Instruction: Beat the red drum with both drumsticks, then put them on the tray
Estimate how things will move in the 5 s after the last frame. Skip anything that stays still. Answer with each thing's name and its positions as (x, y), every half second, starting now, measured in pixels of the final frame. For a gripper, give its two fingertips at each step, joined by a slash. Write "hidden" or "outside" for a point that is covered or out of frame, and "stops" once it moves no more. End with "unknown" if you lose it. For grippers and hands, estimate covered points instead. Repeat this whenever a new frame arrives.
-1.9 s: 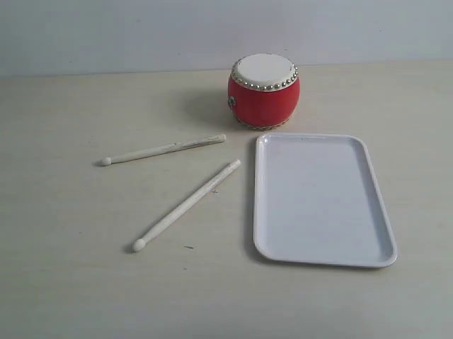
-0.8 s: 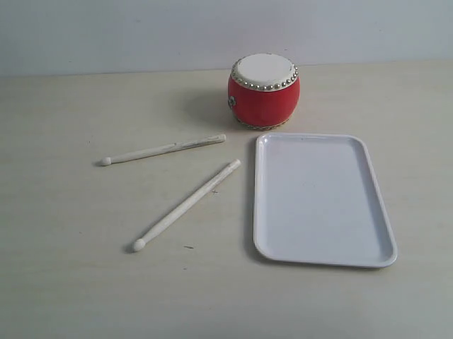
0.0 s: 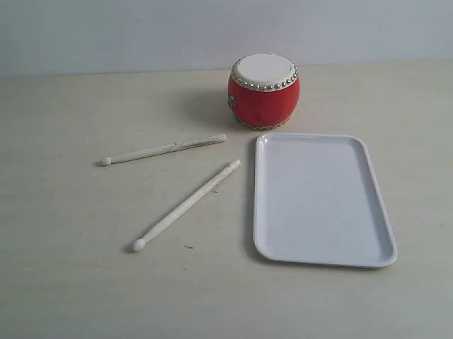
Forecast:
robot's right gripper: outside outside outside (353, 31)/(353, 31) (193, 110)/(195, 98) (205, 133)/(206, 118) (196, 144)/(194, 127) (201, 147)/(199, 131) (200, 146)/(198, 130) (200, 147)/(198, 131) (201, 152)/(199, 136)

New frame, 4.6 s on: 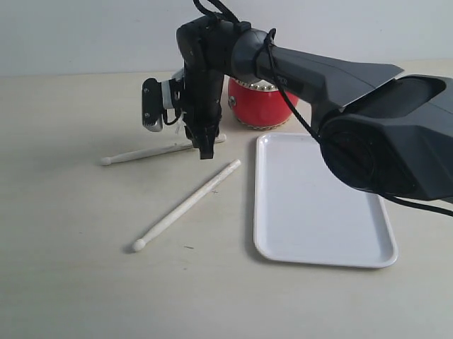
white wooden drumstick: (163, 150) (163, 150) (164, 150) (164, 152) (165, 153) (160, 126) (141, 74) (130, 120) (115, 101) (99, 82) (94, 67)
robot's left gripper: outside outside outside outside outside outside outside outside outside outside (93, 88)/(93, 88)
robot's right gripper: (200, 148)/(198, 131) (201, 152)/(199, 136) (199, 152)/(198, 138) (202, 154)/(201, 143) (203, 156)/(202, 145) (198, 144)/(198, 135) (162, 54)/(167, 46) (171, 182)/(172, 172) (140, 171)/(142, 161) (121, 148)/(127, 139) (129, 119)/(137, 112)

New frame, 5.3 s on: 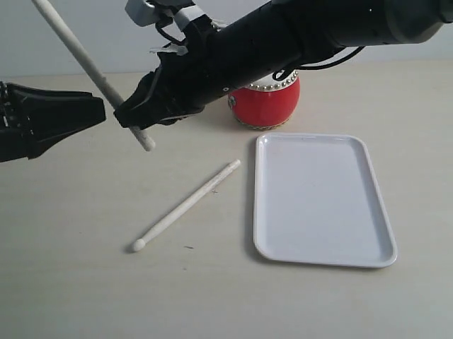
white wooden drumstick: (91, 68) (105, 60) (77, 70) (49, 81) (48, 80) (49, 82) (45, 88) (42, 96) (39, 100) stops
robot's left gripper: (97, 102)/(108, 109) (81, 95)/(103, 100) (75, 77)/(93, 77) (74, 89)/(91, 86) (82, 91)/(89, 91) (85, 92)/(89, 92) (82, 105)/(88, 106) (66, 120)/(74, 119) (67, 126)/(74, 125) stops
robot's right gripper: (116, 120)/(124, 114) (115, 107)/(123, 104) (64, 137)/(72, 133) (59, 136)/(68, 133) (58, 137)/(67, 134) (54, 138)/(70, 132) (136, 134)/(159, 108) (207, 120)/(219, 87) (212, 156)/(207, 123) (224, 191)/(211, 163) (220, 199)/(208, 173)

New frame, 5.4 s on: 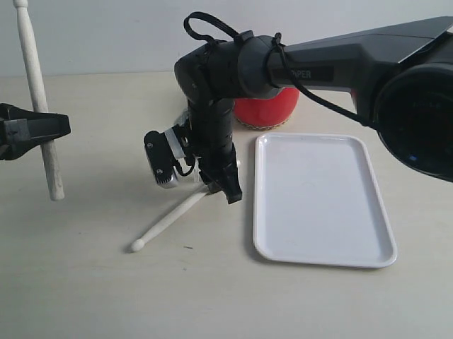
white wooden drumstick: (39, 99) (39, 99) (39, 99) (45, 98) (70, 71) (106, 27) (104, 62) (186, 92) (196, 86) (195, 75) (198, 69)
white wooden drumstick: (186, 206) (185, 202) (184, 192) (191, 128) (249, 76) (337, 49) (343, 60) (341, 93) (337, 102) (331, 107) (327, 100)
robot's left gripper: (63, 125)/(71, 124) (63, 125)/(71, 124) (63, 125)/(71, 124) (74, 122)/(81, 121) (85, 137)/(93, 138) (147, 49)/(157, 52) (94, 95)/(104, 100) (181, 107)/(188, 113) (195, 104)/(202, 110) (189, 122)/(195, 128) (185, 65)/(193, 71)
robot's right gripper: (217, 193)/(210, 178) (221, 198)/(213, 181) (218, 194)/(215, 186) (211, 142)/(214, 133) (273, 80)/(281, 72) (363, 72)/(374, 67) (354, 78)/(364, 73) (354, 117)/(362, 112) (346, 115)/(355, 111) (345, 115)/(354, 111) (332, 142)/(340, 138)

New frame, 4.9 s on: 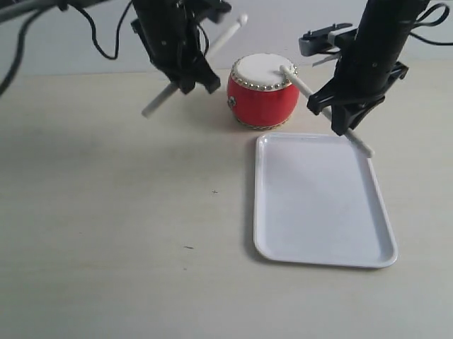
white wooden drumstick: (195, 66) (211, 84) (217, 60) (222, 36) (219, 58) (210, 56) (217, 100) (211, 32) (213, 39) (204, 45) (158, 63)
white wooden drumstick: (326, 111) (331, 54) (314, 74) (313, 82) (310, 82) (322, 95) (330, 50) (310, 107) (328, 43) (365, 27) (363, 59)
robot's left gripper: (182, 90)/(190, 96) (200, 103)/(208, 108) (206, 88)/(214, 93) (223, 50)/(231, 55) (210, 87)/(217, 93) (209, 60)/(218, 66) (204, 132)/(210, 137) (210, 33)/(218, 39) (215, 67)/(223, 73) (203, 74)/(212, 79) (161, 94)/(171, 100)
robot's right gripper: (338, 132)/(346, 129) (336, 91)/(345, 87) (321, 105)/(330, 102) (319, 120)/(327, 117) (316, 114)/(325, 111) (323, 122)/(332, 119) (329, 62)/(339, 59) (312, 158)/(320, 155) (327, 51)/(337, 48) (365, 62)/(376, 58) (352, 89)/(364, 88)

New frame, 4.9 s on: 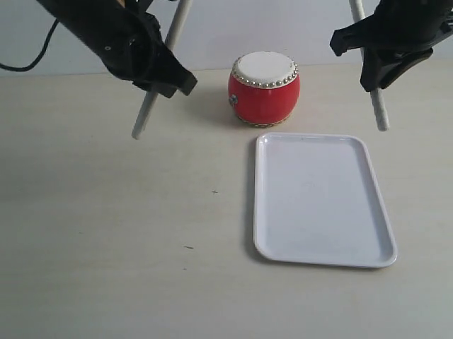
white wooden drumstick: (163, 64) (134, 63) (129, 52) (129, 52) (130, 52) (130, 52) (130, 57) (111, 75) (138, 61) (159, 61) (178, 65)
white wooden drumstick: (367, 54) (345, 81) (367, 151) (363, 178) (357, 186) (353, 191) (349, 198) stops
robot's left gripper: (167, 89)/(177, 95) (144, 90)/(154, 96) (141, 81)/(152, 86) (142, 81)/(153, 86) (142, 80)/(153, 86) (142, 80)/(153, 86) (142, 82)/(153, 88) (116, 104)/(125, 107) (172, 73)/(177, 71) (187, 73)/(190, 71) (208, 81)/(212, 80)
robot's right gripper: (363, 87)/(375, 85) (336, 118)/(349, 119) (361, 185)/(374, 186) (358, 210)/(371, 211) (352, 218)/(363, 218) (349, 214)/(361, 214) (338, 211)/(369, 210) (244, 141)/(260, 134) (225, 117)/(237, 105) (214, 124)/(224, 113) (196, 131)/(204, 118)

